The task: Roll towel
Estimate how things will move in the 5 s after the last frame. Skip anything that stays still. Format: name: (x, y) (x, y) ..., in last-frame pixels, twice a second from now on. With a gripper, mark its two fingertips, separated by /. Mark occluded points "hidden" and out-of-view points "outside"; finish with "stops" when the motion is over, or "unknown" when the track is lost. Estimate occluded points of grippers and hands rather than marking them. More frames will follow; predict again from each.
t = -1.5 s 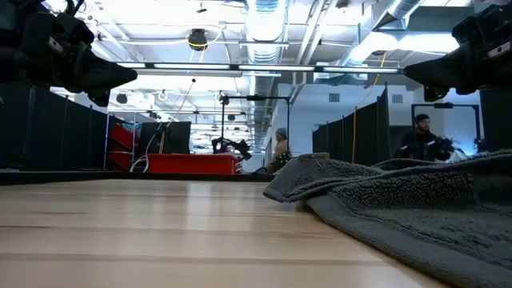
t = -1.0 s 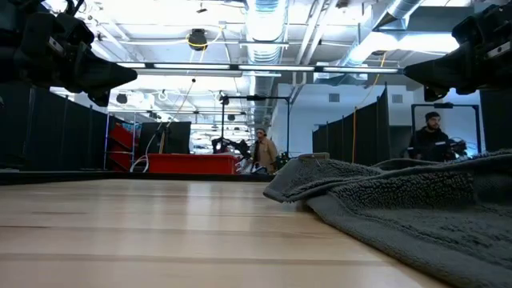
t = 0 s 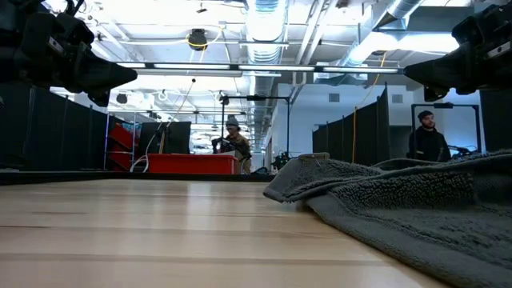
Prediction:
dark gray towel: (416, 204) (416, 204) (416, 204) (416, 204) (416, 204) (410, 198) (395, 183) (381, 168) (350, 153) (294, 138) (265, 131)
robot's left gripper: (136, 78)/(136, 78) (136, 75)/(136, 75) (147, 71)/(147, 71) (224, 88)/(224, 88) (277, 139)/(283, 124) (275, 173)/(285, 156) (303, 183)/(312, 167) (319, 81)/(319, 81) (274, 5)/(274, 5) outside outside
robot's right gripper: (403, 84)/(403, 84) (403, 84)/(403, 84) (397, 87)/(397, 87) (398, 85)/(398, 85) (398, 86)/(398, 86) (398, 87)/(398, 87) (398, 88)/(398, 88) (402, 81)/(402, 81) (405, 67)/(405, 67) (387, 73)/(387, 73) (373, 80)/(373, 80)

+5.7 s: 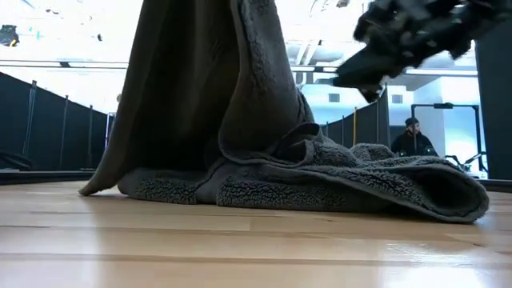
robot's right gripper: (323, 88)/(321, 96) (279, 128)/(283, 138) (251, 142)/(257, 152) (245, 133)/(250, 144) (257, 151)/(263, 160) (246, 137)/(251, 148) (257, 134)/(257, 140) (251, 145)/(245, 137) (252, 147)/(245, 138) (244, 151)/(243, 150) (287, 86)/(287, 86)

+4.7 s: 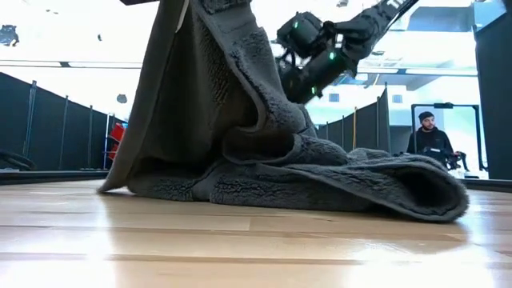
dark gray towel: (246, 131) (256, 118) (258, 108) (247, 110) (236, 112) (236, 145) (238, 185) (240, 210) (240, 210) (241, 210) (243, 214)
robot's right gripper: (250, 125)/(250, 125) (310, 77)/(310, 77) (342, 33)/(342, 33) (376, 48)/(376, 48) (420, 61)/(420, 61) (422, 110)/(422, 110) (449, 98)/(447, 99) outside/(347, 16) outside/(137, 51) outside outside/(105, 273)

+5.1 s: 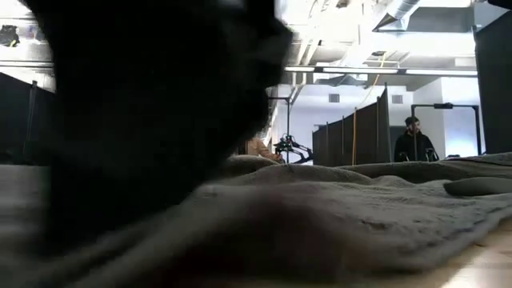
dark gray towel: (244, 214) (244, 196) (244, 192) (241, 192) (238, 194) (242, 194) (261, 197) (246, 189) (236, 190) (243, 203) (251, 215)
robot's left gripper: outside outside outside outside (52, 156)/(42, 153) (63, 190)/(56, 190) (9, 164)/(8, 164) outside outside outside outside
robot's right gripper: outside/(179, 285) outside/(366, 286) outside/(354, 280) outside/(348, 273) outside/(340, 269) outside/(340, 269) outside/(348, 256) (346, 278)/(338, 245) (373, 285)/(359, 249) (395, 286)/(373, 248) (422, 269)/(392, 230)

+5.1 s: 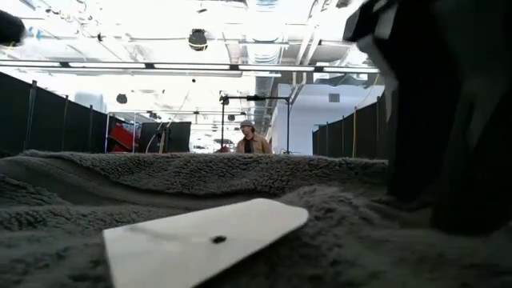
robot's right gripper: (429, 251)/(396, 215) (294, 101)/(317, 103) (283, 119)/(293, 117) (325, 166)/(333, 166) (323, 179)/(331, 182) (316, 184)/(323, 187) (321, 179)/(326, 182) (311, 187)/(317, 191) (277, 172)/(281, 177) (261, 37)/(262, 45) outside

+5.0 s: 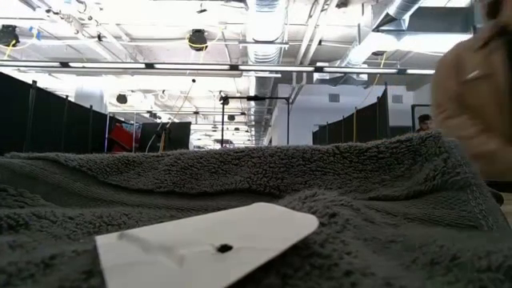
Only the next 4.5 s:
dark gray towel: (256, 216) (256, 216) (256, 216) (256, 216) (256, 216) (256, 216) (256, 216) (255, 215) (255, 204) (256, 160)
robot's right gripper: outside outside outside outside outside outside outside outside outside (387, 52)/(388, 52)

